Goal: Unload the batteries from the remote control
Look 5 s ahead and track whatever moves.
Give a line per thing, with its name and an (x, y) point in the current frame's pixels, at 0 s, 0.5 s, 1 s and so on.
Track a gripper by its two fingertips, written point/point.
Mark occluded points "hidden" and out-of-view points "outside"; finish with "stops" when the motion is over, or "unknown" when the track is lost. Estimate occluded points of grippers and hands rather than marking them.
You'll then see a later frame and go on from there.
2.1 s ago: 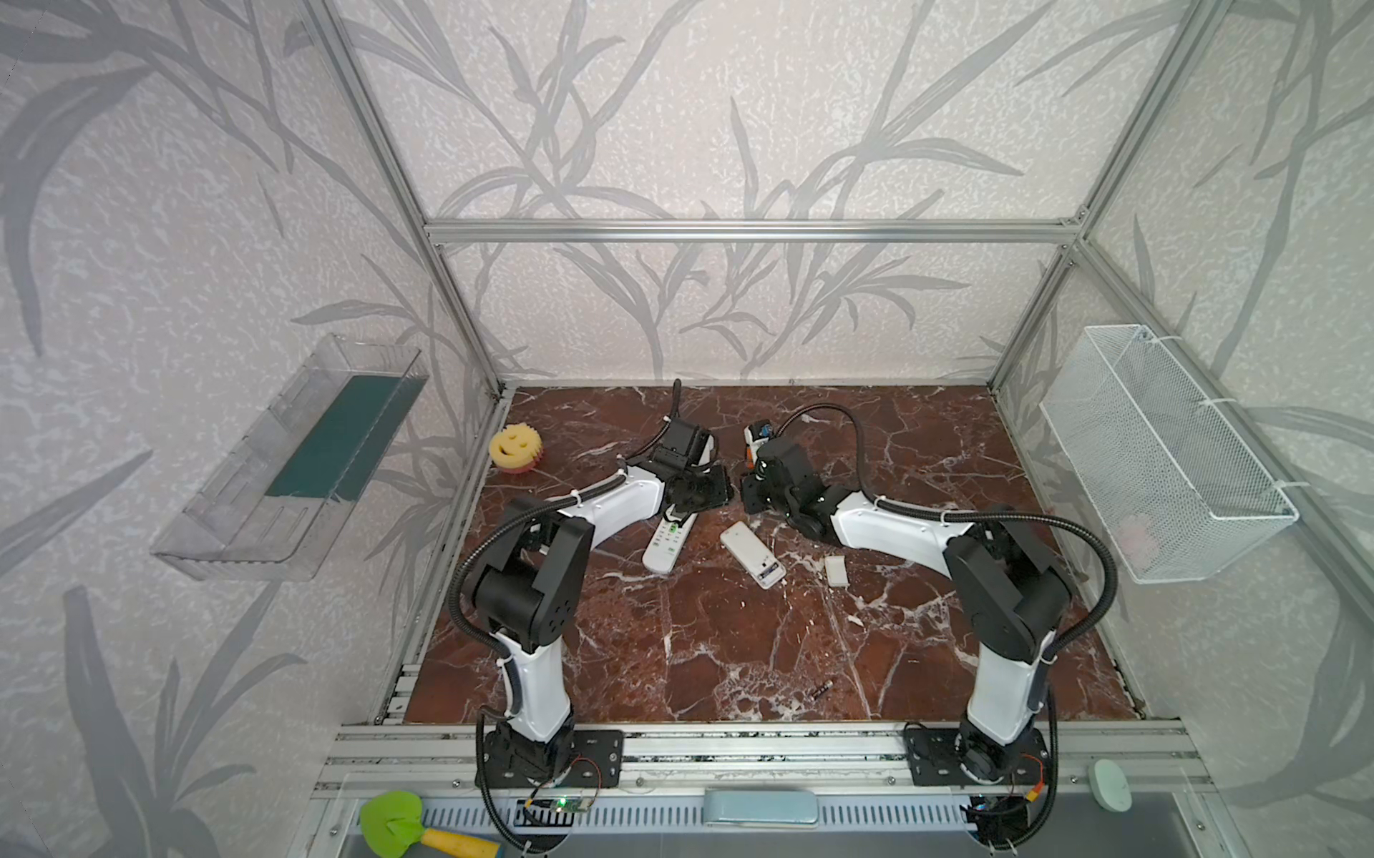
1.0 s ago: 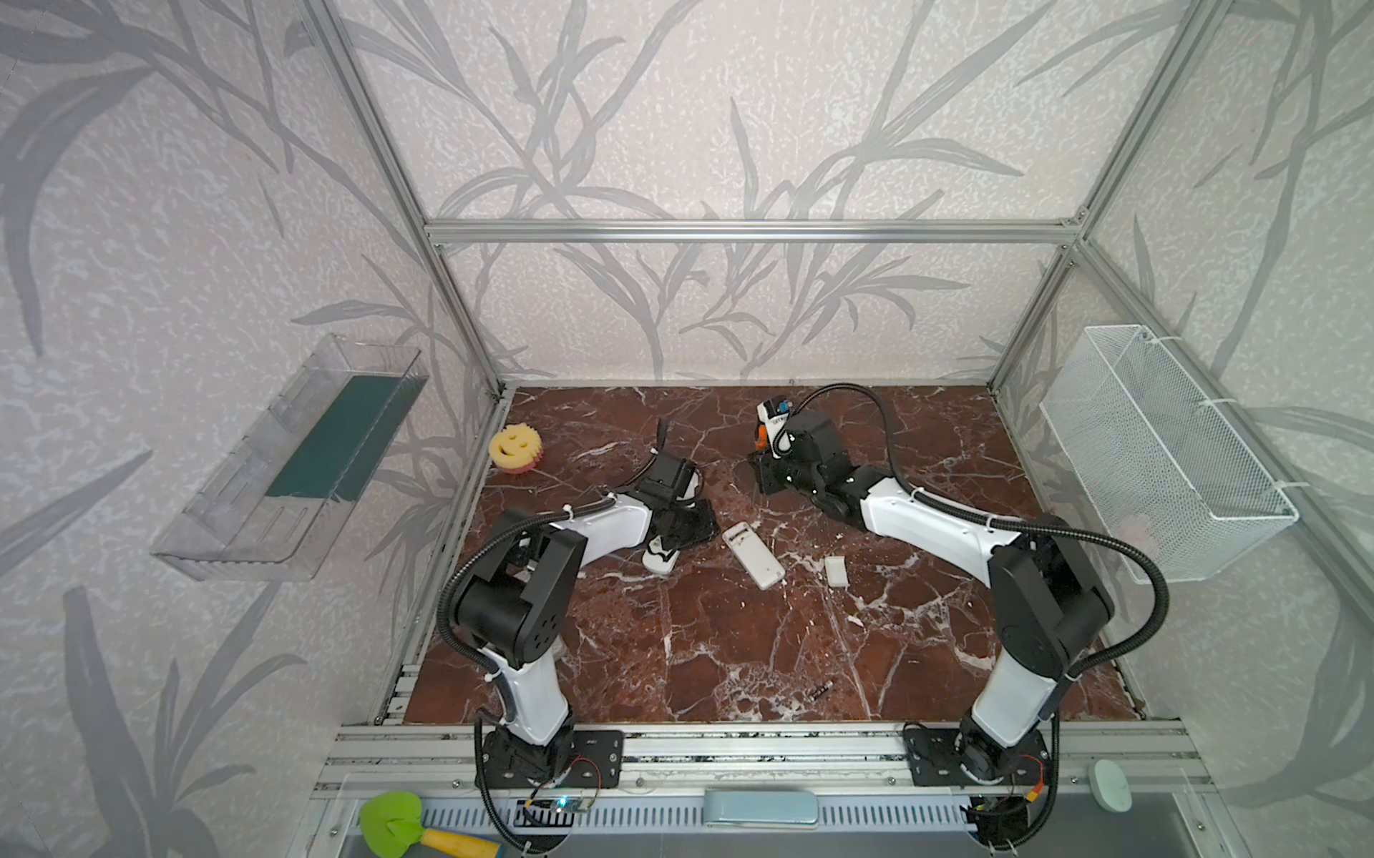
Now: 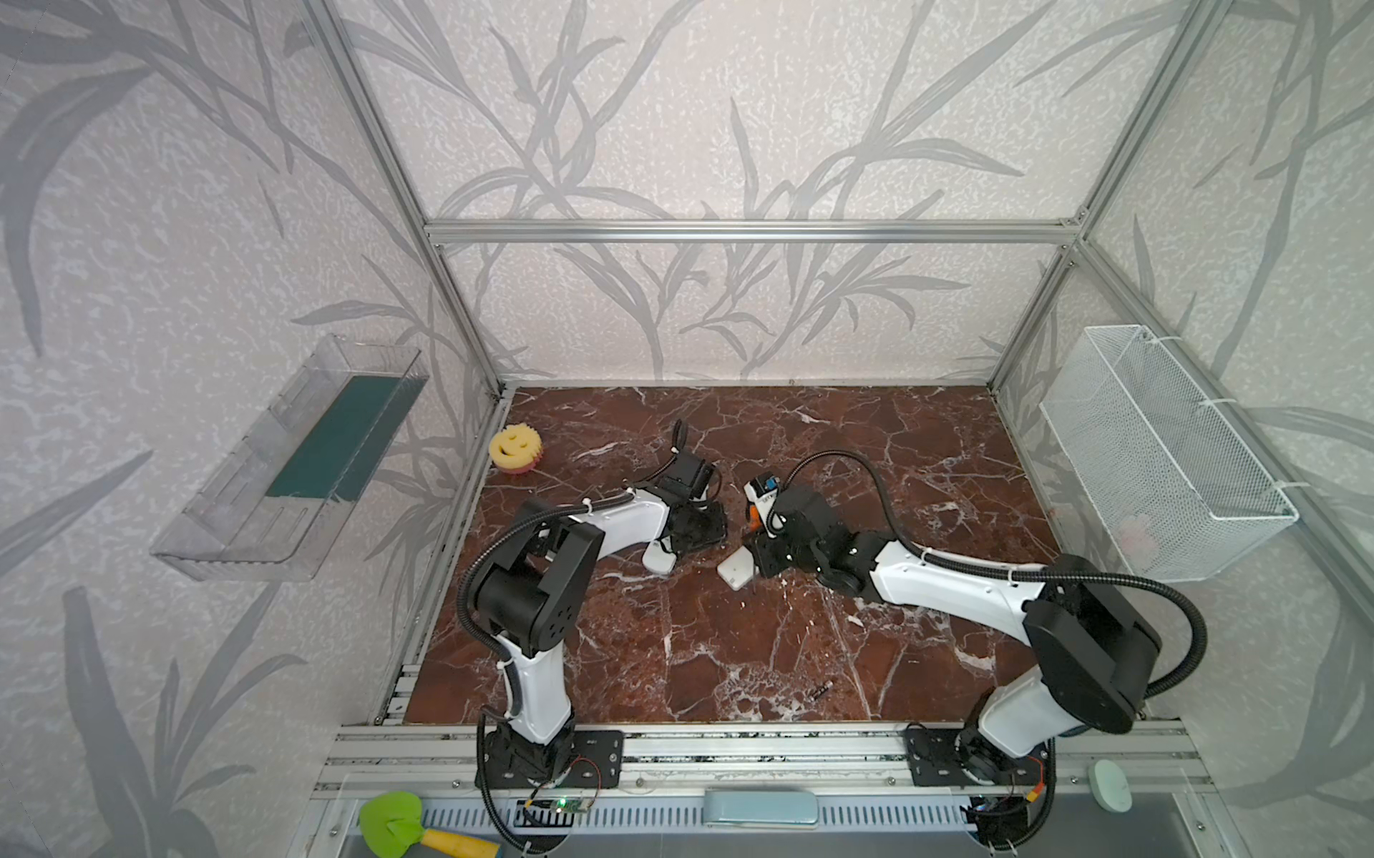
orange-handled screwdriver: (751, 526) (752, 521) (760, 512) (786, 524) (795, 519) (797, 515) (801, 511) (803, 508) (816, 516) (833, 524) (841, 531)
robot's left gripper: (718, 538)/(729, 535) (715, 529)/(729, 525) (714, 528)/(729, 524) (749, 515)/(760, 513) (745, 527)/(757, 526) (730, 523)/(747, 521) (723, 548)/(739, 544) stops
robot's right gripper: (743, 540)/(751, 536) (728, 523)/(736, 520) (738, 508)/(746, 504) (783, 527)/(791, 525) (792, 519)/(801, 518) (788, 509)/(797, 508) (793, 509)/(801, 509) (794, 508)/(803, 509) (806, 513)/(814, 515) (822, 520)/(828, 525) (831, 527)/(835, 533)

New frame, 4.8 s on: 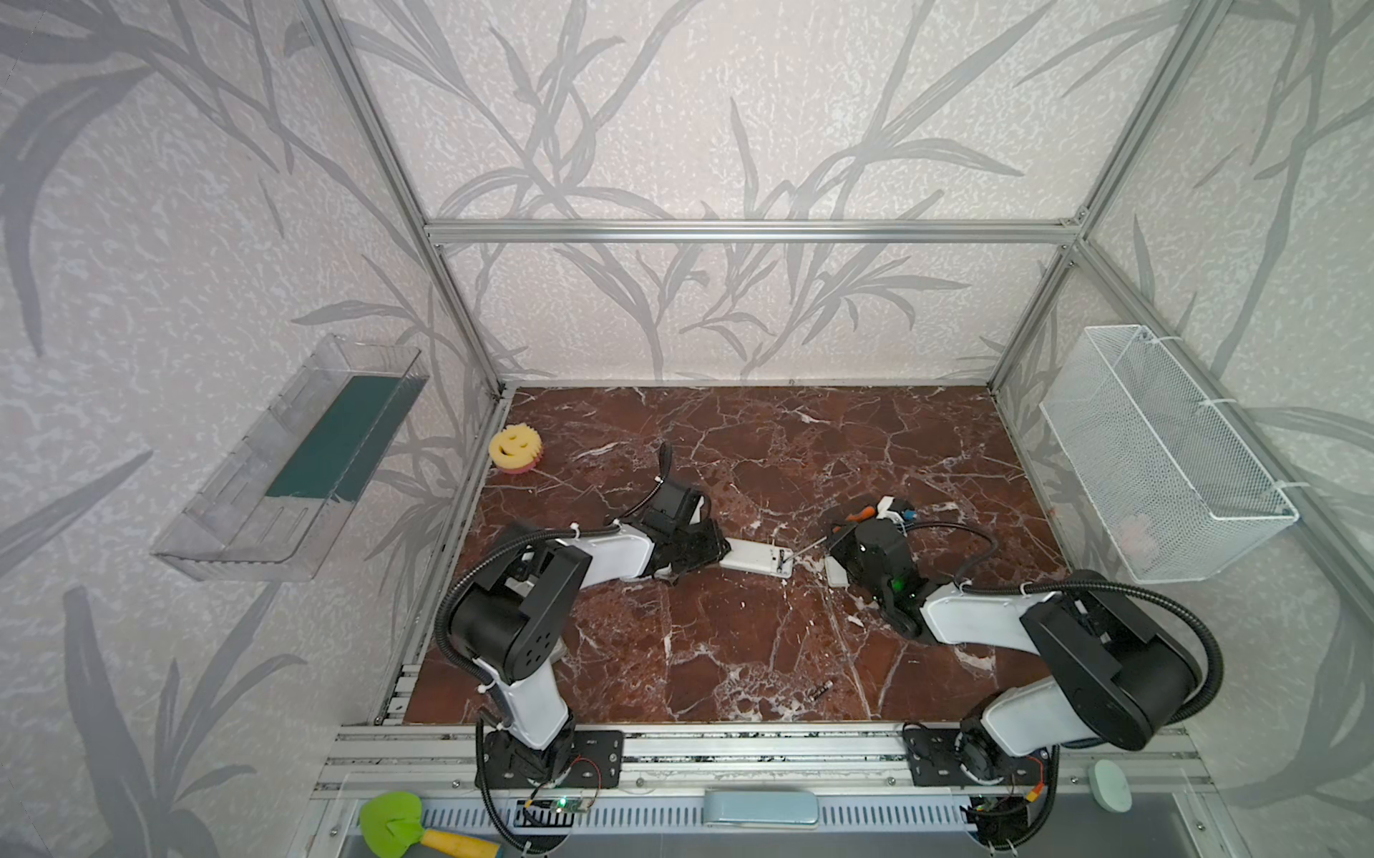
orange-handled screwdriver: (839, 528) (844, 535) (843, 538) (840, 540) (840, 541) (842, 542) (839, 530) (813, 495) (781, 507) (772, 511) (768, 513)
robot's right gripper: (828, 524)/(833, 530) (833, 530)/(836, 536) (836, 532)/(840, 537) (830, 532)/(834, 538) (827, 535)/(830, 542) (831, 535)/(834, 541) (836, 528)/(840, 533) (799, 485)/(807, 487) (769, 507)/(778, 505) stops

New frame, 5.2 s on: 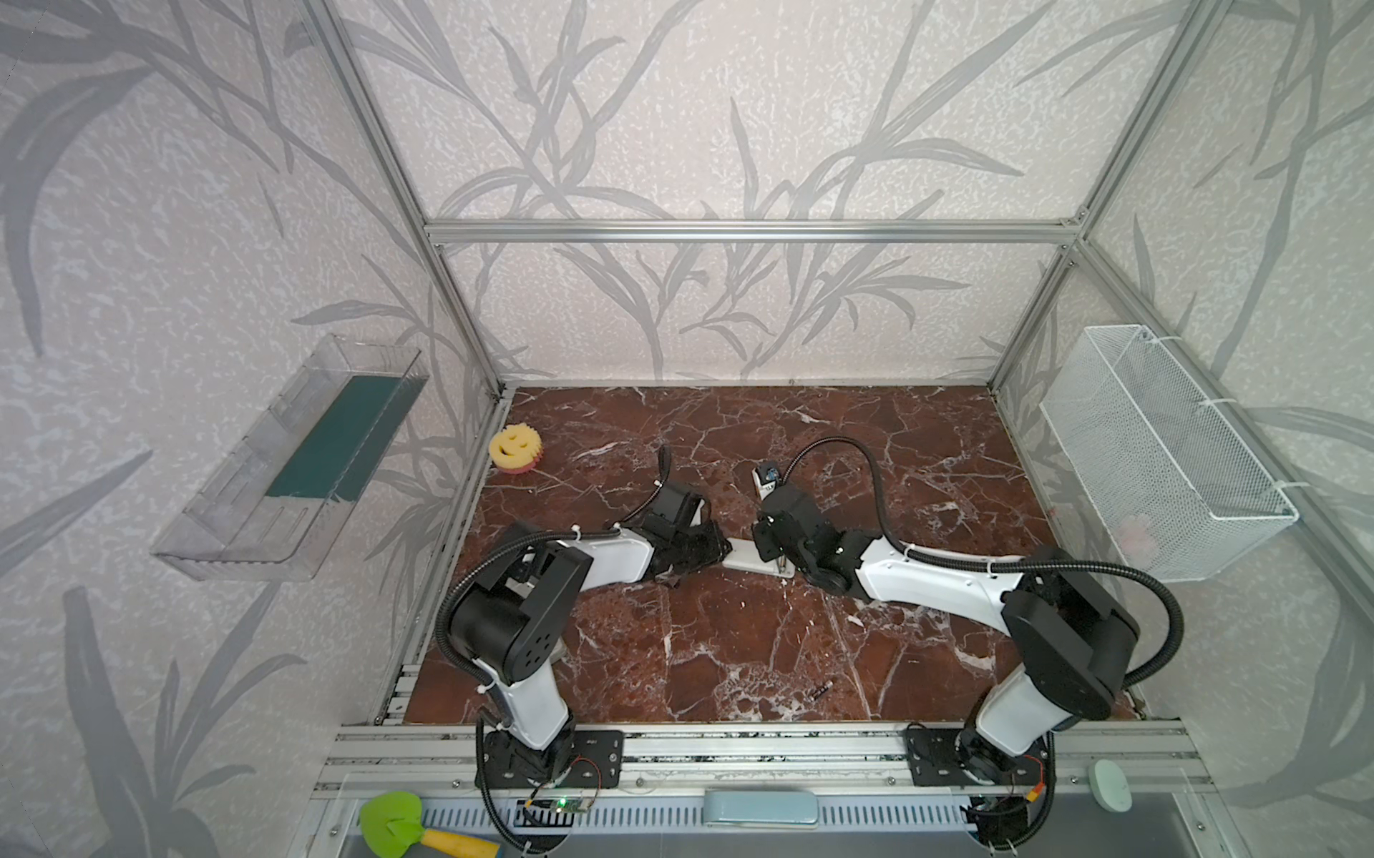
orange-handled screwdriver: (766, 515) hidden hidden hidden hidden hidden (887, 545) stops
small dark battery: (781, 564) (781, 564) (781, 564) (781, 564) hidden (889, 677) (902, 675) stops
robot's left gripper: (725, 555)/(732, 552) (726, 556)/(733, 553) (726, 556)/(733, 553) (726, 556)/(733, 553) (726, 556)/(733, 553) (725, 556)/(733, 553) (713, 562)/(731, 559) (652, 533)/(679, 531) (648, 525)/(686, 524) (660, 524)/(696, 527) (663, 526)/(687, 527)
robot's right gripper: (761, 512)/(769, 509) (775, 500)/(784, 497) (765, 503)/(774, 500) (763, 509)/(772, 506) (771, 502)/(779, 498) (779, 492)/(788, 489) (860, 496)/(869, 496) (874, 543)/(883, 543) (868, 543)/(889, 544) (862, 520)/(887, 522) (815, 522)/(837, 521)

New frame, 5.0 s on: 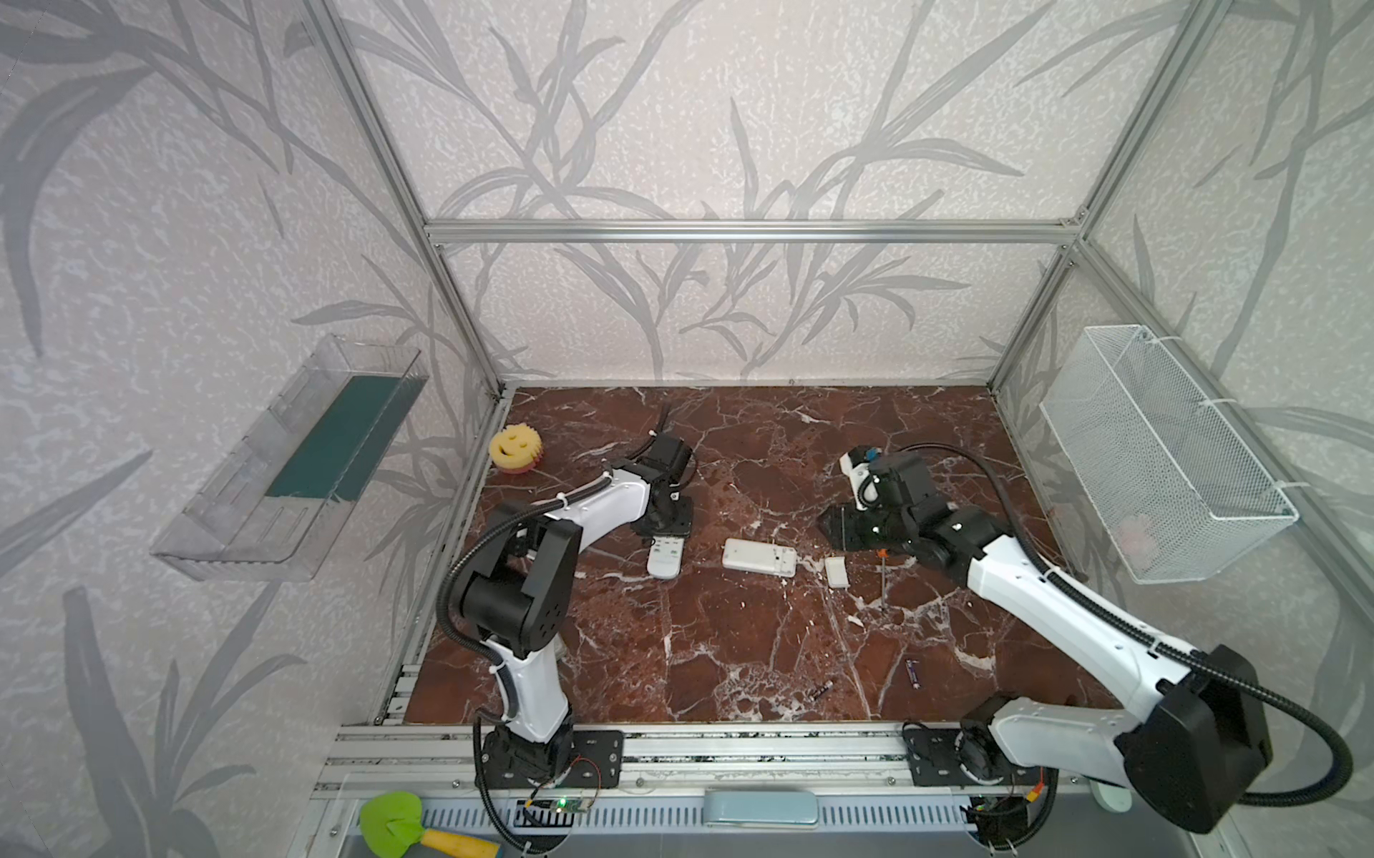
white remote with green batteries: (668, 541) (678, 513) (683, 515) (683, 515) (687, 519) (691, 524) (696, 528) (700, 523) (700, 502) (700, 487) (700, 489)
robot's left gripper: (663, 526)/(687, 527) (670, 501)/(695, 495) (674, 504)/(698, 495) (676, 505)/(699, 496) (668, 504)/(703, 490) (668, 514)/(694, 488) (682, 517)/(690, 503) (681, 504)/(685, 499) (689, 483)/(692, 480) (694, 470)/(696, 468) (692, 470)/(695, 468)
robot's right gripper: (815, 522)/(837, 521) (725, 560)/(747, 554) (684, 559)/(707, 552) (685, 552)/(696, 549) (696, 551)/(704, 548) (709, 547)/(716, 540) (716, 550)/(721, 542) (729, 546)/(755, 518) (750, 524)/(776, 525) (717, 507)/(732, 516) (719, 504)/(731, 515)

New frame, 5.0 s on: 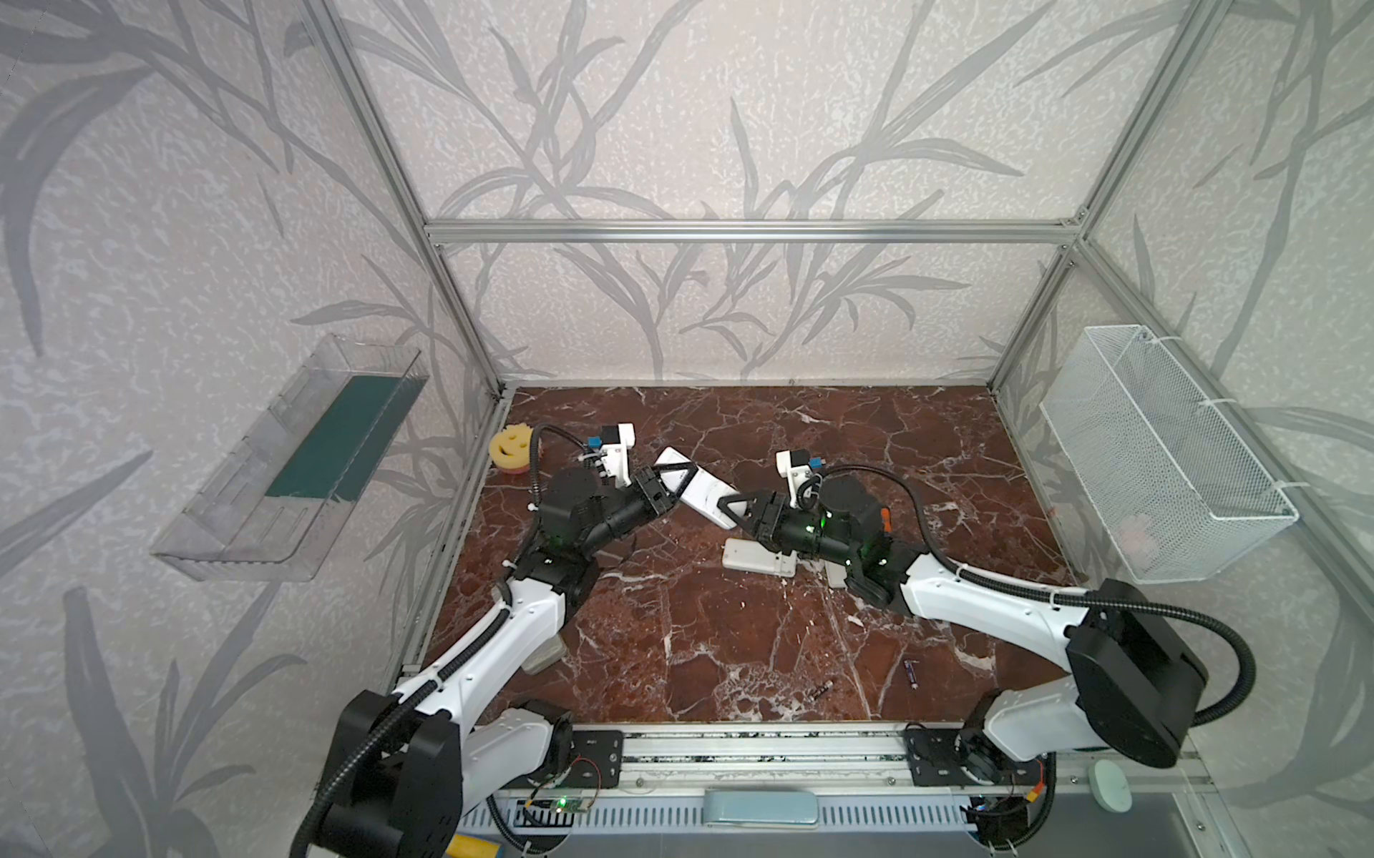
white remote with green batteries: (700, 489) (699, 491) (698, 493) (698, 495) (698, 496) (700, 501) (726, 564) (756, 595) (757, 599) (751, 600) (746, 602)
white battery cover: (728, 511) (727, 512) (726, 514) (728, 513) (731, 512) (743, 507) (802, 498) hidden (833, 530) stops
robot's left gripper: (692, 470)/(695, 468) (690, 471)/(693, 469) (689, 474)/(691, 472) (688, 475)/(691, 473) (688, 476)/(691, 474) (690, 481)/(692, 479) (709, 536)/(713, 533) (756, 581)/(759, 578) (750, 580)/(752, 577) (735, 585)/(744, 576) (714, 583)/(728, 572)
robot's right gripper: (719, 504)/(731, 515) (720, 505)/(727, 513) (723, 513)/(728, 520) (730, 517)/(734, 521) (733, 511)/(734, 513) (737, 510)/(738, 511) (796, 496)/(798, 497) (817, 502)/(819, 502) (813, 528)/(828, 524) (820, 513)/(845, 508) (867, 522)/(897, 524)

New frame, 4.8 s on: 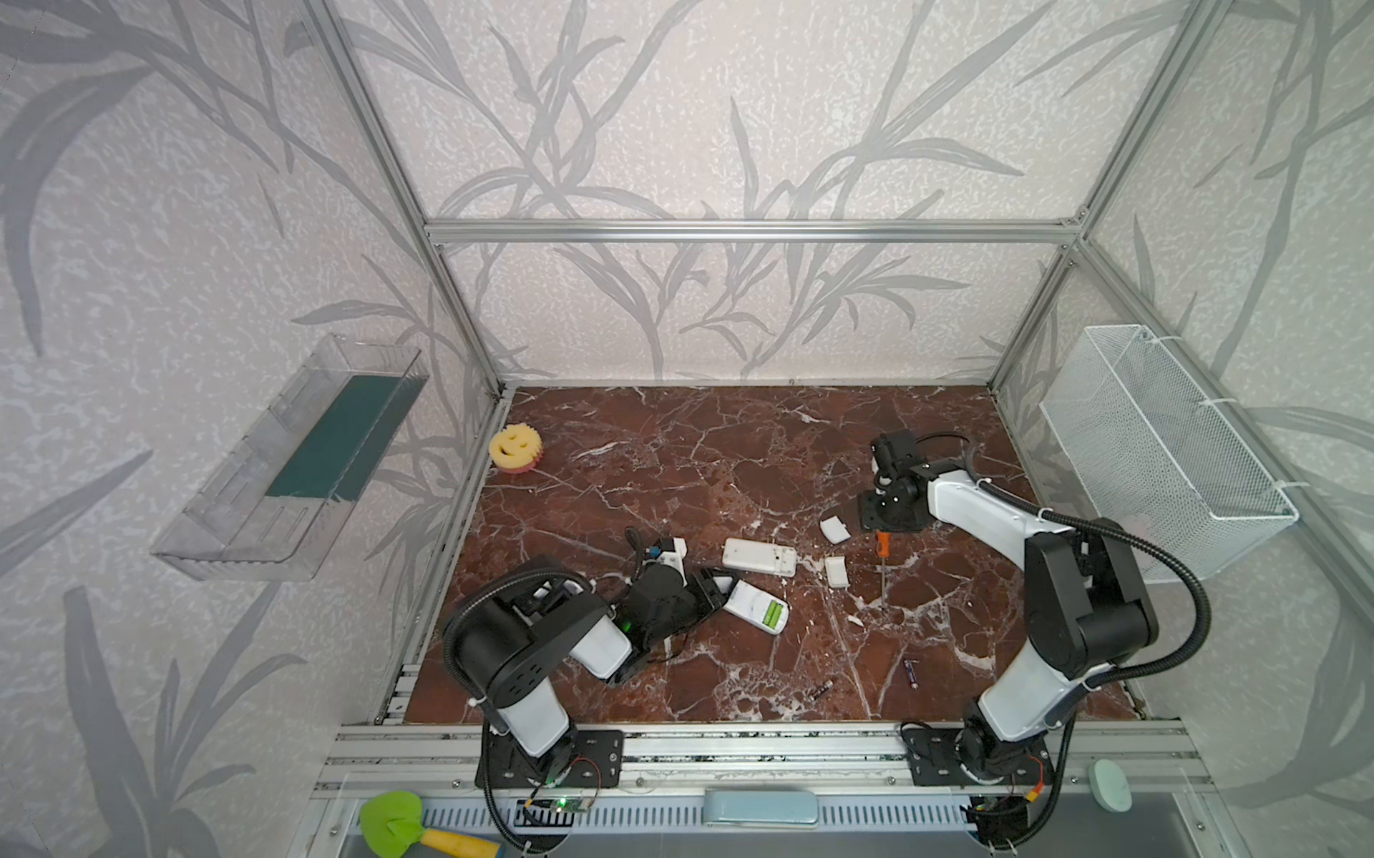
orange-handled screwdriver: (882, 553) (886, 549) (889, 537) (867, 510) (854, 510) (842, 512) (820, 517) (809, 528) (804, 533) (812, 545) (788, 571)
robot's left gripper: (725, 587)/(738, 577) (684, 565)/(703, 556) (699, 536)/(722, 539) (813, 541)/(837, 564) (828, 543)/(848, 559) (836, 544)/(837, 544) (805, 542)/(806, 542) (804, 559)/(804, 559) (798, 555)/(798, 556) (744, 535)/(773, 558) (719, 610)/(738, 610)
robot's right gripper: (859, 520)/(889, 520) (869, 535)/(893, 536) (881, 506)/(893, 508) (848, 495)/(861, 495) (834, 502)/(847, 502) (838, 498)/(851, 497) (853, 478)/(884, 465) (804, 506)/(820, 494) (796, 509)/(804, 504) (796, 545)/(808, 537) (773, 568)/(785, 556)

